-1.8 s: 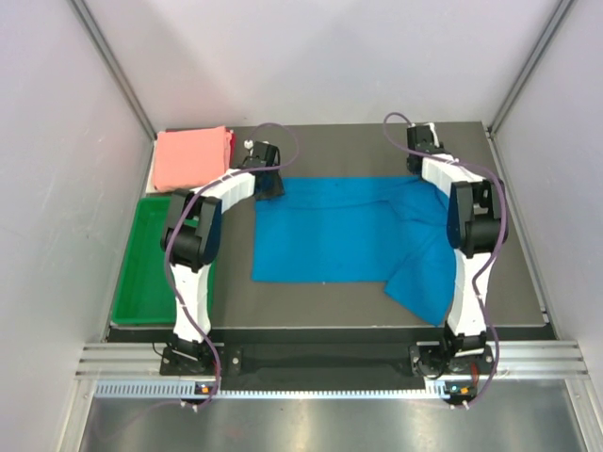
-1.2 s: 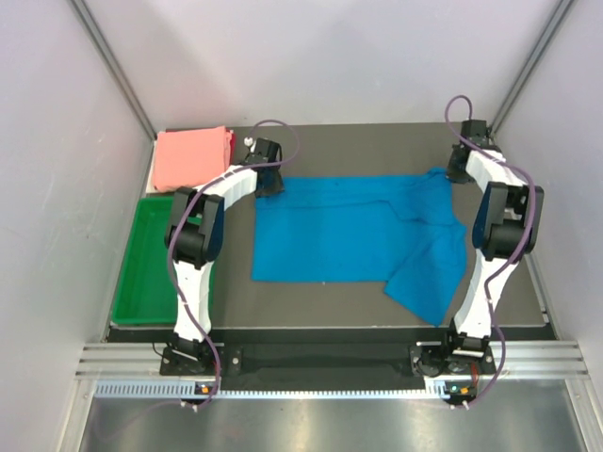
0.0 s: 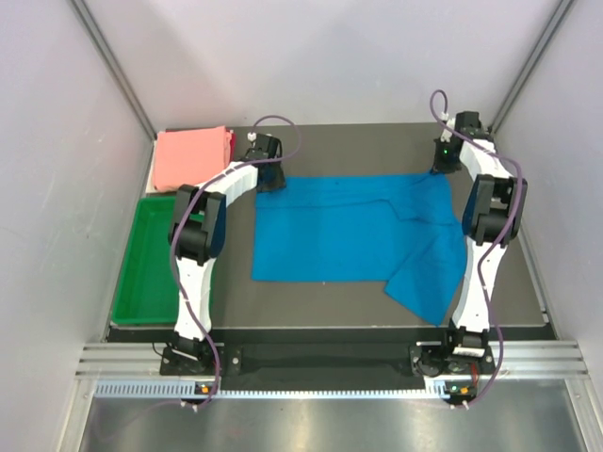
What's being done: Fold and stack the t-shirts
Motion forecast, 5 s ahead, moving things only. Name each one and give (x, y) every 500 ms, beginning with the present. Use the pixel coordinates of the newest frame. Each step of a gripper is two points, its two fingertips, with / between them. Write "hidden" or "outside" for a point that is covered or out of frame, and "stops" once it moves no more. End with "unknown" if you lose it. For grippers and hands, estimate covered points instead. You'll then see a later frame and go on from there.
robot's left gripper: (269, 191)/(280, 188) (267, 190)/(278, 187) (267, 189)/(277, 186) (265, 188)/(276, 185) (264, 189)/(276, 186) (256, 199)/(267, 196) (252, 198)/(260, 194) (256, 203)/(260, 201) stops
robot's right gripper: (433, 174)/(434, 174) (449, 175)/(450, 176) (445, 168)/(445, 168) (453, 176)/(453, 176) (456, 165)/(457, 178) (448, 192)/(455, 204) (438, 211)/(445, 221) (437, 212)/(444, 224) (440, 221)/(447, 233) (445, 216)/(451, 227) (446, 219)/(451, 228)

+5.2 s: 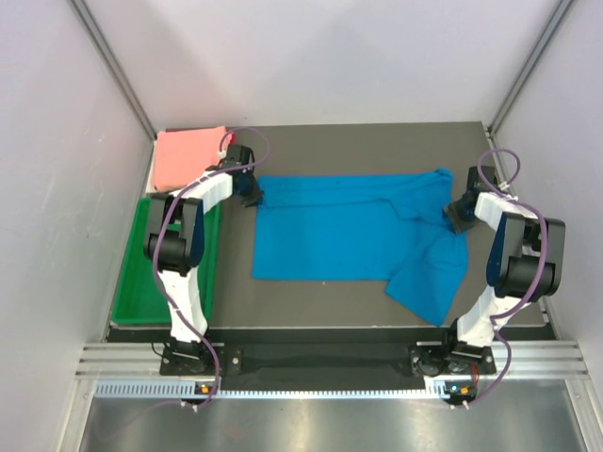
robot's left gripper: (259, 204)/(262, 203) (261, 205)/(263, 204) (259, 205)/(262, 204) (258, 199)/(260, 197) (257, 199)/(260, 197) (257, 203)/(260, 202) (259, 203)/(259, 203) (261, 193)/(261, 193) (260, 193)/(260, 193) (261, 183)/(261, 183) (257, 151)/(257, 151)
robot's right gripper: (447, 219)/(451, 228) (447, 219)/(451, 228) (447, 219)/(451, 227) (447, 219)/(451, 227) (447, 219)/(451, 227) (447, 219)/(451, 227) (447, 219)/(451, 227) (447, 218)/(452, 227) (454, 223)/(455, 225) (457, 213)/(457, 213) (461, 139)/(461, 139)

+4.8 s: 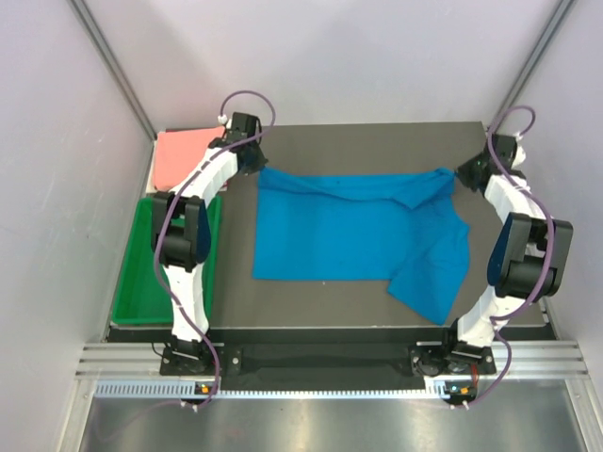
blue t-shirt: (367, 233) (363, 220) (363, 218) (361, 216) (359, 214) (354, 216) (354, 214) (356, 210) (359, 206) (352, 201) (353, 188)
robot's left gripper: (260, 168)/(260, 168) (251, 146)/(251, 146) (249, 146)/(249, 146) (248, 147)/(248, 147) (241, 141)/(241, 141) (232, 144)/(232, 144) (238, 144)/(238, 144) (252, 142)/(252, 142) (253, 143)/(253, 143) (223, 137)/(223, 137) (228, 137)/(228, 137)
robot's right gripper: (458, 174)/(458, 174) (458, 127)/(458, 127) (448, 111)/(448, 111) (477, 106)/(477, 106) (442, 115)/(442, 115) (422, 124)/(422, 124) (432, 108)/(432, 108) (466, 132)/(466, 132) (469, 108)/(469, 108) (428, 98)/(428, 98) (427, 102)/(427, 102)

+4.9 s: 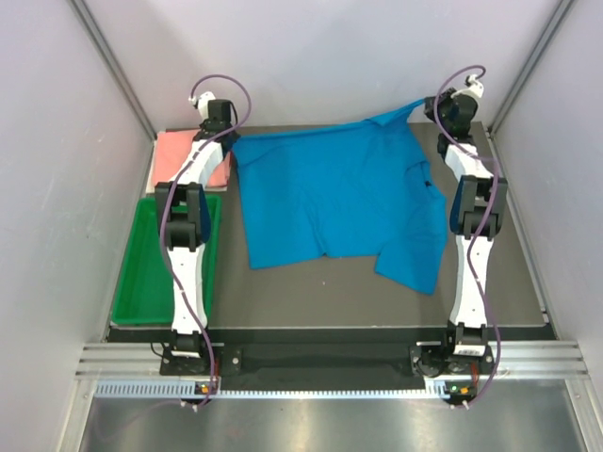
blue t-shirt: (346, 196) (385, 155) (499, 195) (497, 260) (469, 245) (443, 235) (417, 225) (403, 219) (388, 215) (372, 210) (366, 234)
robot's left gripper: (226, 138)/(226, 138) (229, 101)/(229, 101) (201, 99)/(201, 99) (300, 193)/(306, 191) (248, 178)/(256, 172) (232, 175)/(240, 170) (299, 192)/(307, 188) (343, 186)/(354, 182) (344, 188)/(344, 188) (316, 219)/(319, 218) (284, 239)/(295, 239)
robot's right gripper: (426, 99)/(426, 99) (514, 58)/(514, 58) outside (515, 150)/(515, 150) (324, 100)/(324, 100) (438, 166)/(438, 166) (501, 190)/(501, 190) (474, 179)/(474, 179) (481, 172)/(481, 172) (518, 168)/(518, 168) (504, 201)/(504, 201)

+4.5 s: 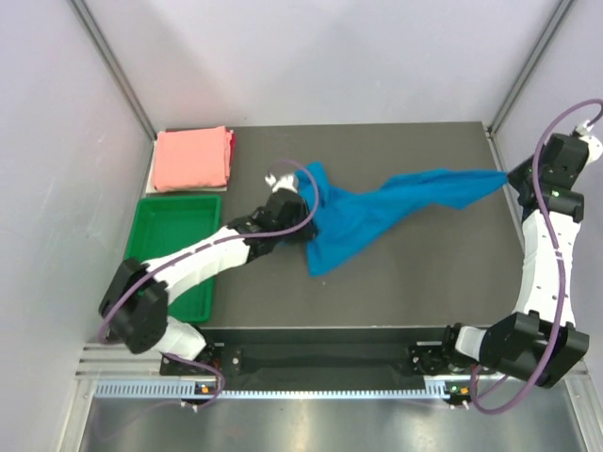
blue t-shirt: (371, 210) (366, 236) (366, 235) (364, 226) (354, 214) (351, 214) (351, 214) (370, 186) (355, 167) (384, 288) (372, 262)
robot's left gripper: (310, 232)/(317, 231) (286, 240)/(296, 241) (278, 261)/(289, 261) (294, 201)/(304, 200) (266, 199)/(279, 197) (272, 245)/(283, 242) (273, 251)/(281, 249) (284, 178)/(284, 178) (180, 102)/(180, 102) (172, 120)/(172, 120) (245, 160)/(245, 160)
robot's right gripper: (519, 174)/(519, 174) (502, 201)/(502, 201) (502, 197)/(502, 197) (495, 202)/(495, 202) (480, 201)/(480, 201) (473, 198)/(473, 198) (475, 198)/(475, 198) (489, 154)/(489, 154) outside outside (487, 154)/(487, 154)

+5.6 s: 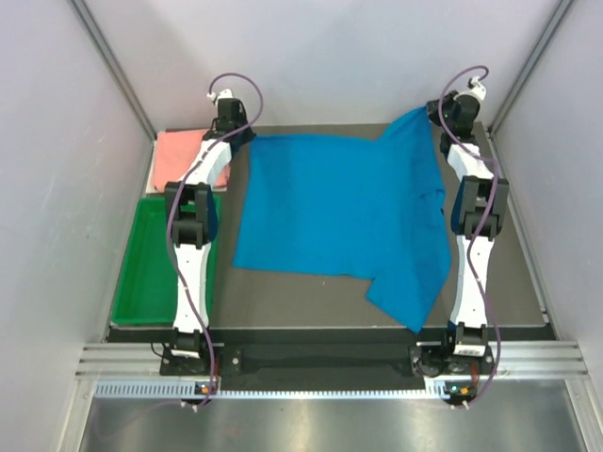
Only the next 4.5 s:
blue t-shirt: (353, 214) (351, 209) (351, 211) (351, 216) (351, 222) stops
robot's left gripper: (249, 135)/(249, 135) (246, 142)/(246, 142) (241, 149)/(241, 149) (240, 149)/(240, 149) (239, 180)/(239, 180) (239, 187)/(239, 187) (240, 194)/(240, 194) (243, 187)/(251, 184) (263, 183)/(270, 181) (261, 178)/(268, 176)
robot's right gripper: (429, 103)/(429, 103) (423, 124)/(423, 124) (444, 119)/(444, 119) (446, 159)/(446, 159) (446, 185)/(446, 185) (449, 197)/(449, 197) (448, 202)/(448, 202) (449, 199)/(460, 207) (439, 174)/(446, 179) (421, 156)/(427, 160)

